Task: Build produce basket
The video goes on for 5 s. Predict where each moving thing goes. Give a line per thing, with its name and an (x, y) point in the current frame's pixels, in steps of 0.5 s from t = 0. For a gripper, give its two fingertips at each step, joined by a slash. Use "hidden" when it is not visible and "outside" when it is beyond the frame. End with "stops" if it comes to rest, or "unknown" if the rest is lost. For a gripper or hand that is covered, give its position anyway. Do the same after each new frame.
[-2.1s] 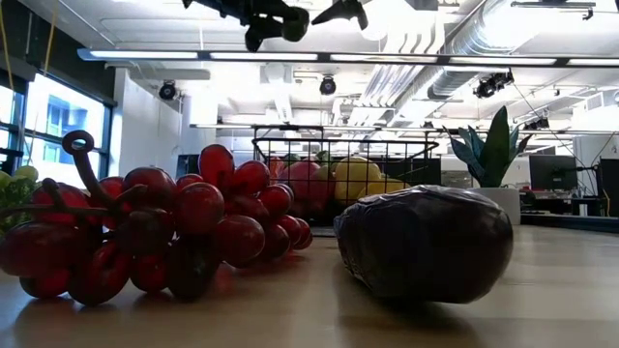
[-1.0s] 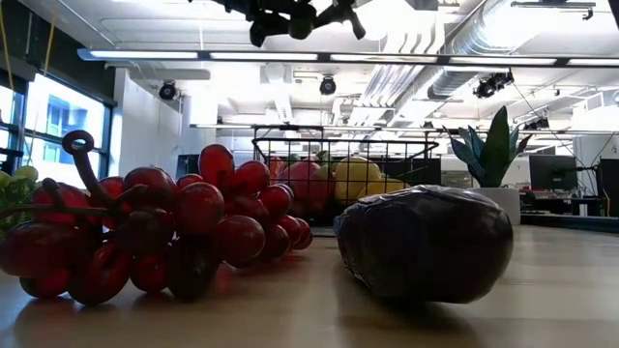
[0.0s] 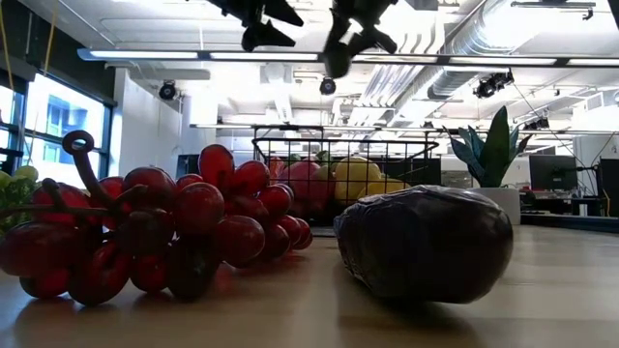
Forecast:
dark green avocado: (337, 60) (377, 96) (393, 135) (395, 164) (392, 166) (398, 170) stops
robot's left gripper: (294, 42)/(302, 25) (292, 45)/(300, 28) (289, 48)/(298, 33) (287, 52)/(296, 37) (277, 65)/(286, 50) (273, 68)/(281, 51) (266, 68)/(268, 48) (234, 76)/(237, 57) (186, 101)/(200, 86) (126, 124)/(148, 117) (68, 151)/(96, 156)
robot's right gripper: (325, 55)/(336, 63) (364, 90)/(376, 93) (377, 138)/(388, 140) (379, 165)/(392, 167) (367, 163)/(389, 168) (365, 154)/(389, 161) (356, 117)/(381, 130) (347, 101)/(373, 117) (350, 96)/(370, 114) stops

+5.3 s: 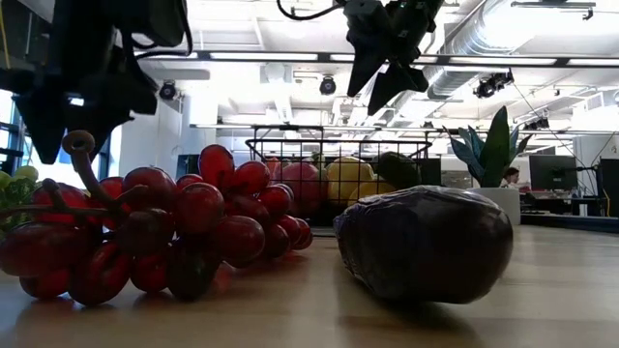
green grape bunch: (21, 200) (23, 199) (35, 191) (54, 178) (115, 136) (186, 86) (221, 70) (246, 61) (274, 65) (307, 87) (337, 109)
robot's left gripper: (53, 164)/(84, 173) (37, 200)/(74, 209) (32, 226)/(63, 233) (69, 223)/(79, 223) (153, 153)/(159, 148) (216, 104)/(219, 97) (235, 73)/(236, 67) (255, 63)/(257, 58) (290, 67)/(292, 63) (321, 82)/(324, 78) (344, 109)/(347, 105)
robot's right gripper: (351, 97)/(368, 114) (351, 97)/(368, 114) (351, 97)/(368, 114) (351, 97)/(368, 114) (337, 88)/(356, 107) (307, 63)/(327, 86) (309, 67)/(329, 86) (316, 73)/(335, 90) (338, 69)/(357, 82) (350, 78)/(369, 90) (351, 80)/(371, 90)

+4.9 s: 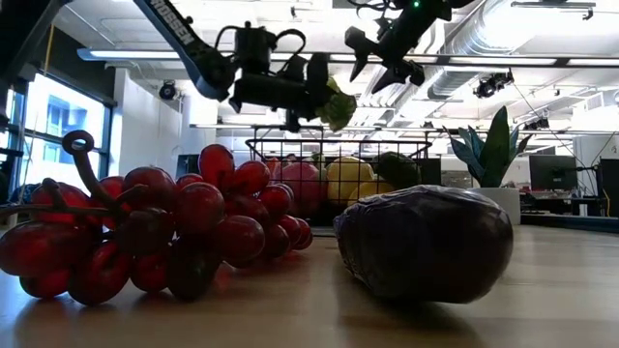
green grape bunch: (334, 104) (339, 120) (343, 131) (349, 132) (355, 134) (357, 139) (352, 149) (349, 155) stops
robot's left gripper: (342, 105)/(345, 101) (343, 123)/(347, 120) (347, 123)/(353, 120) (346, 124)/(357, 118) (348, 124)/(362, 111) (348, 130)/(364, 119) (353, 131)/(367, 121) (352, 130)/(370, 116) (328, 115)/(340, 100) (293, 79)/(298, 61) (258, 52)/(257, 26)
robot's right gripper: (351, 80)/(371, 90) (353, 83)/(372, 93) (352, 84)/(372, 94) (353, 87)/(372, 97) (352, 89)/(372, 99) (352, 90)/(371, 99) (354, 93)/(373, 102) (354, 93)/(373, 102) (346, 84)/(366, 96) (333, 61)/(355, 83) (331, 15)/(359, 50)

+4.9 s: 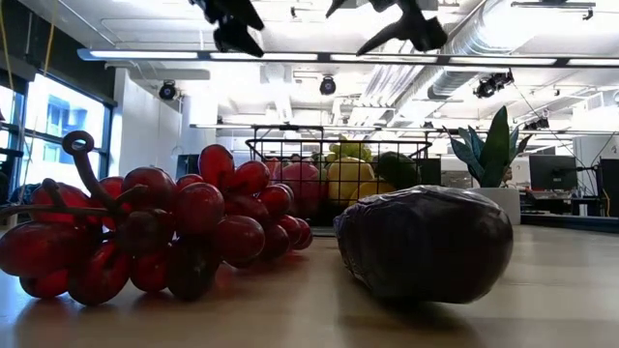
purple eggplant: (424, 244) (424, 244) (425, 244) (424, 244) (426, 244) (440, 244) (402, 215) (345, 156) (298, 103) (294, 102) (290, 106)
robot's left gripper: (262, 57)/(263, 33) (236, 58)/(232, 28) (223, 81)/(221, 58) (222, 84)/(219, 61) (222, 84)/(219, 61) (221, 84)/(219, 62) (222, 84)/(219, 62) (222, 84)/(220, 62) (223, 83)/(220, 61) (243, 69)/(246, 47) (254, 57)/(264, 39)
robot's right gripper: (329, 22)/(355, 55) outside/(370, 36) outside/(347, 43) (303, 67)/(380, 123) (321, 166)/(403, 212) (335, 235)/(415, 271) (353, 237)/(377, 248) (303, 135)/(317, 145) (285, 89)/(293, 97) (286, 81)/(292, 88) (288, 93)/(294, 99)

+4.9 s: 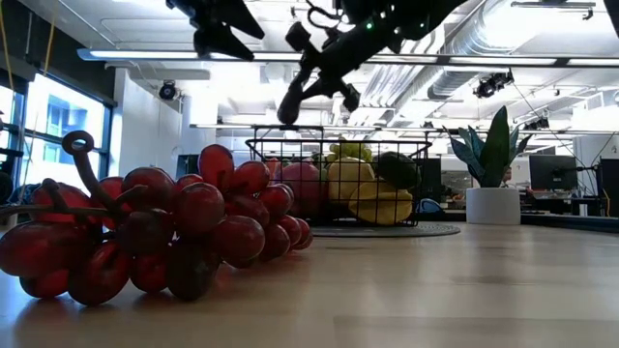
purple eggplant: (291, 102) (284, 126) (280, 143) (279, 152) (282, 162) stops
robot's left gripper: (253, 58)/(263, 40) (254, 57)/(264, 39) (253, 58)/(264, 40) (254, 58)/(264, 39) (253, 60)/(260, 36) (239, 58)/(242, 19) (223, 47)/outside (210, 47)/outside (209, 92)/(233, 36) (194, 156)/(222, 107) (190, 236)/(225, 190)
robot's right gripper: (291, 87)/(296, 93) (282, 121)/(287, 127) (279, 129)/(289, 138) (276, 120)/(292, 137) (284, 91)/(301, 109) (298, 70)/(316, 89) (296, 49)/(317, 72) (292, 34)/(312, 63) (305, 44)/(325, 71) (313, 53)/(332, 78) (324, 64)/(344, 87)

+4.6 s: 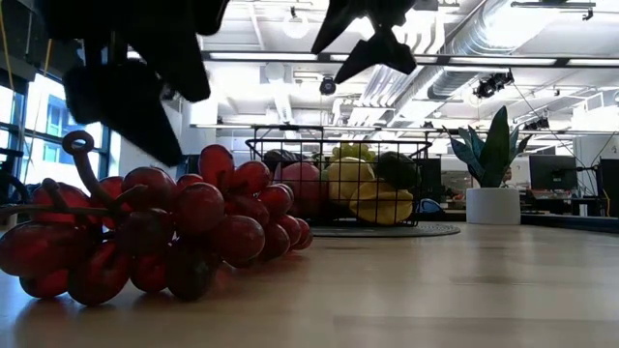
red grape bunch: (155, 228) (157, 229) (159, 230) (187, 217) (241, 188) (246, 168) (257, 132) (269, 92) (284, 57) (286, 54) (285, 65)
robot's left gripper: (192, 167)/(219, 116) (180, 266)/(216, 232) (190, 277)/(205, 269) (213, 230)/(212, 225) (236, 159)/(236, 158) (239, 139)/(238, 139) (269, 67)/(269, 67) (274, 42)/(274, 42) (286, 27)/(286, 27) (293, 18)/(293, 18) (292, 26)/(292, 25)
robot's right gripper: (315, 55)/(335, 80) (325, 66)/(345, 88) (326, 66)/(346, 89) (327, 65)/(345, 88) (327, 55)/(343, 82) (325, 43)/(338, 74) (326, 26)/(334, 61) (298, 7)/(307, 42) (290, 11)/(298, 43) (289, 24)/(298, 48) (290, 65)/(290, 66)

